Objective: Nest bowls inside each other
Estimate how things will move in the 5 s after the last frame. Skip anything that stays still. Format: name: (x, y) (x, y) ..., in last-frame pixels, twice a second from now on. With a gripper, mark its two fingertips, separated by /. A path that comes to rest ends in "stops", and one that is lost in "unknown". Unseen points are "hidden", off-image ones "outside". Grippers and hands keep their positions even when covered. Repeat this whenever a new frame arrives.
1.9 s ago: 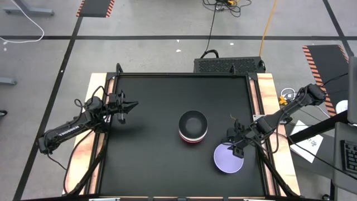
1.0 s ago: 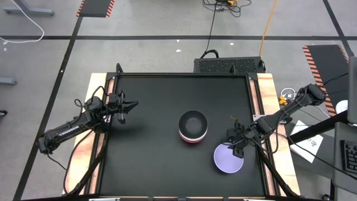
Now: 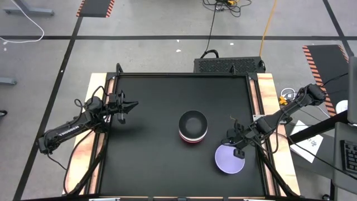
purple bowl: (230, 159) (229, 160) (226, 156) (226, 154) (226, 153) (225, 151) (222, 145) (221, 141) (221, 136) (221, 131) (218, 125)
right gripper: (225, 143)/(227, 146) (225, 145)/(226, 147) (223, 141)/(224, 143) (224, 137)/(225, 140) (224, 137)/(225, 139) (223, 135)/(223, 137) (221, 130)/(222, 132) (221, 125)/(221, 128) (223, 120)/(223, 122) (226, 114)/(226, 116) (223, 108)/(222, 110)

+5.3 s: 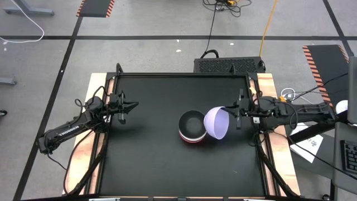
purple bowl: (216, 123) (210, 120) (205, 116) (199, 114) (195, 115) (193, 115) (190, 115) (188, 115) (185, 116) (186, 114) (192, 112)
right gripper: (221, 107)/(220, 109) (213, 104)/(213, 106) (206, 100)/(206, 102) (198, 98)/(198, 101) (192, 100)/(193, 102) (189, 100)/(190, 103) (186, 100)/(187, 102) (183, 100)/(184, 102) (180, 101)/(181, 103) (185, 100)/(186, 103) (192, 98)/(193, 101)

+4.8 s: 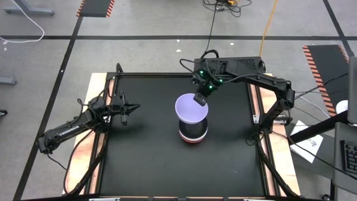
purple bowl: (192, 109) (192, 116) (191, 122) (191, 122) (191, 124) stops
right gripper: (192, 95)/(194, 98) (192, 102)/(193, 105) (192, 108)/(193, 111) stops

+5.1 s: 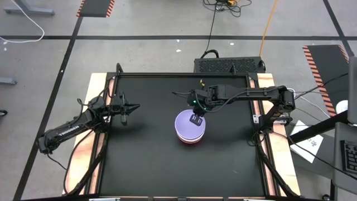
right gripper: (192, 111)/(193, 113) (192, 111)/(193, 114) (192, 111)/(194, 114) (191, 110)/(194, 115) (192, 109)/(194, 114) (207, 102)/(208, 105) (221, 105)/(222, 107) (234, 111)/(234, 112) (232, 113)/(232, 115) (231, 116)/(231, 117) (227, 120)/(227, 121)

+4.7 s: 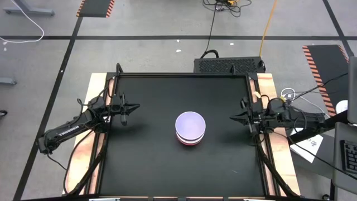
right gripper: (229, 117)/(229, 118) (226, 122)/(226, 123) (224, 124)/(224, 126) (225, 127)/(225, 129) stops

